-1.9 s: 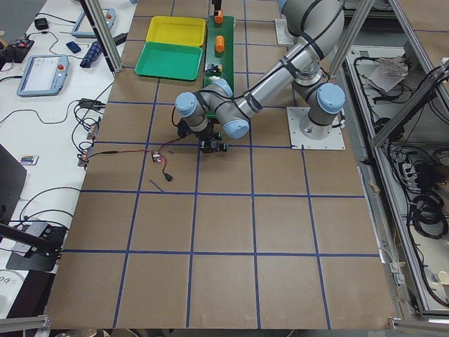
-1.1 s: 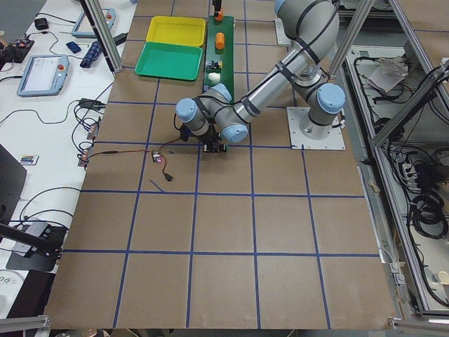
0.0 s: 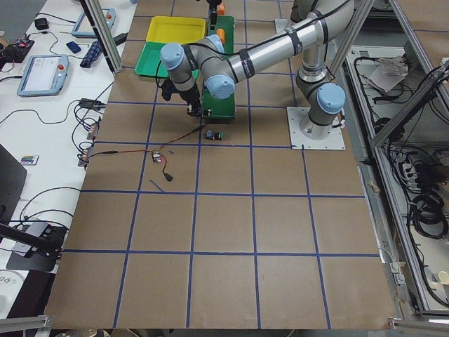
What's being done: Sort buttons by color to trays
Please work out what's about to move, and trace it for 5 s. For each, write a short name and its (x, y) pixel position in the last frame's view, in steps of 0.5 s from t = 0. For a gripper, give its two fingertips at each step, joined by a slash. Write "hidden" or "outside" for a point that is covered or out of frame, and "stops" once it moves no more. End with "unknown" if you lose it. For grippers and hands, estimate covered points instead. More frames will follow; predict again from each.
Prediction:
yellow push button: hidden hidden hidden hidden hidden hidden (211, 42) (200, 26) (194, 28) (188, 30) (185, 32)
green push button: (202, 112) (208, 107) (210, 104) (210, 103) (210, 103) hidden hidden hidden hidden hidden hidden
green push button: (214, 136) (214, 136) (214, 136) (214, 136) (214, 136) (214, 136) (214, 136) (214, 135) (212, 135) (210, 135) (206, 123)
orange cylinder: (220, 36) (220, 34) (220, 33) (220, 31) (220, 30) (220, 28) (220, 26) (220, 24) (220, 23) stops
robot's left gripper: (199, 117)/(199, 109) (205, 108)/(206, 101) (208, 109)/(209, 102) (209, 108)/(209, 100) (201, 108)/(202, 92) (192, 130)/(196, 113) (202, 144)/(206, 127) (208, 145)/(211, 129) (211, 144)/(213, 130) (209, 141)/(211, 134) (199, 131)/(201, 123)
robot's right gripper: (212, 30)/(212, 20) (210, 42)/(210, 32) (211, 49)/(211, 39) (212, 53)/(212, 44) (213, 59)/(213, 50) (211, 57)/(211, 52) (207, 47)/(206, 43) (196, 29)/(196, 24) (190, 25)/(190, 20) (185, 32)/(184, 28) (182, 35)/(181, 30)

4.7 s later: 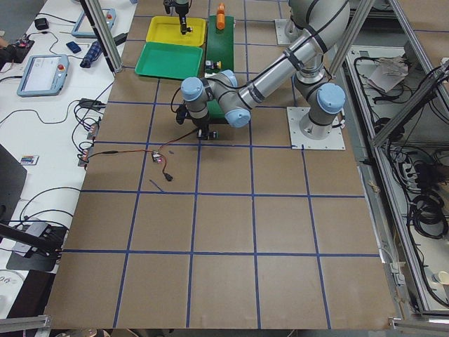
yellow push button: (213, 65) hidden hidden hidden hidden hidden hidden hidden (215, 50) (215, 48) hidden
green push button: hidden hidden (211, 86) hidden hidden hidden (213, 77) (213, 75) (213, 72) (213, 70) (213, 68)
green push button: (209, 135) (205, 117) (202, 100) (206, 102) (209, 104) (209, 103) (210, 103) (210, 100) (211, 97) (211, 94) (211, 92)
orange cylinder: (220, 21) (220, 19) (220, 17) (220, 16) (220, 15) hidden hidden hidden hidden (228, 12) (229, 12)
robot's left gripper: (206, 139)/(208, 132) (197, 124)/(199, 117) (199, 106)/(200, 99) (209, 105)/(209, 98) (209, 109)/(209, 102) (207, 110)/(209, 96) (198, 101)/(201, 86) (203, 80)/(205, 65) (209, 63)/(212, 50) (212, 62)/(215, 49) (214, 59)/(217, 45)
robot's right gripper: (184, 34)/(183, 30) (181, 35)/(179, 27) (181, 28)/(179, 19) (187, 25)/(186, 16) (200, 31)/(199, 22) (207, 39)/(207, 30) (210, 44)/(211, 35) (210, 48)/(210, 39) (210, 51)/(209, 42) (211, 51)/(210, 45) (205, 47)/(204, 42)

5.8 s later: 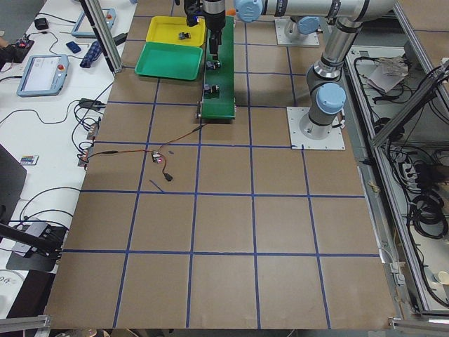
green push button: (213, 65) (213, 63) (213, 61) (213, 59) (214, 57) (214, 55) (214, 53) (214, 51) (214, 49) (214, 47) (214, 45)
green push button: (211, 89) (211, 87) (212, 85) (212, 82) (212, 80) (212, 77) (212, 75) (212, 72) (212, 70) (213, 68) (213, 66)
robot's right gripper: (191, 27)/(189, 22) (185, 24)/(183, 19) (180, 26)/(178, 21) (179, 22)/(175, 13) (185, 20)/(183, 11) (199, 31)/(197, 22) (207, 41)/(204, 31) (212, 46)/(209, 36) (212, 47)/(209, 38) (212, 50)/(208, 41) (211, 48)/(208, 42)

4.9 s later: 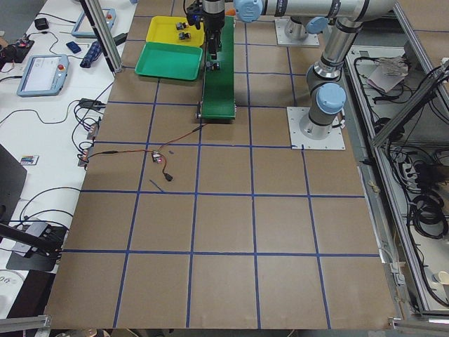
green push button: (215, 46) (207, 38) (199, 31) (189, 37) (177, 45) (175, 52) (174, 59) stops
green push button: (213, 66) (213, 64) (213, 62) (213, 60) (213, 58) (213, 56) (213, 54) (213, 52) (213, 50) (214, 48) (213, 46)
robot's right gripper: (211, 49)/(208, 42) (209, 44)/(206, 39) (197, 35)/(194, 30) (179, 36)/(176, 31) (172, 47)/(170, 43) (170, 51)/(167, 43) (176, 42)/(171, 31) (194, 38)/(190, 27) (207, 44)/(204, 35) (209, 48)/(206, 38) (211, 49)/(209, 41)

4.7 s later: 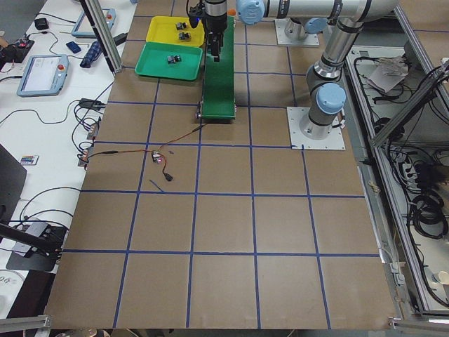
green push button: (214, 47) (212, 44) (207, 39) (201, 37) (188, 42) (179, 49) (178, 58) (176, 67) stops
robot's right gripper: (209, 48)/(207, 39) (212, 49)/(210, 43) (209, 46)/(208, 42) (199, 40)/(198, 35) (186, 44)/(185, 39) (175, 52)/(174, 48) (174, 62)/(173, 58) (172, 64)/(170, 56) (172, 49)/(170, 39) (181, 26)/(179, 16) (196, 6)/outside

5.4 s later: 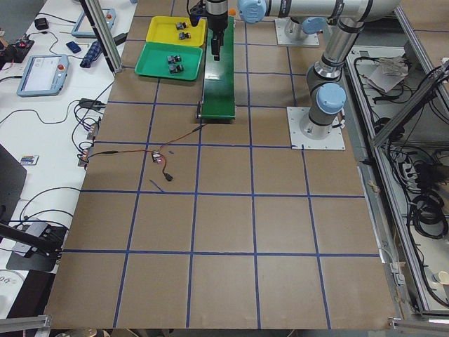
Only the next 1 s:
robot's right gripper: (212, 3)/outside outside outside

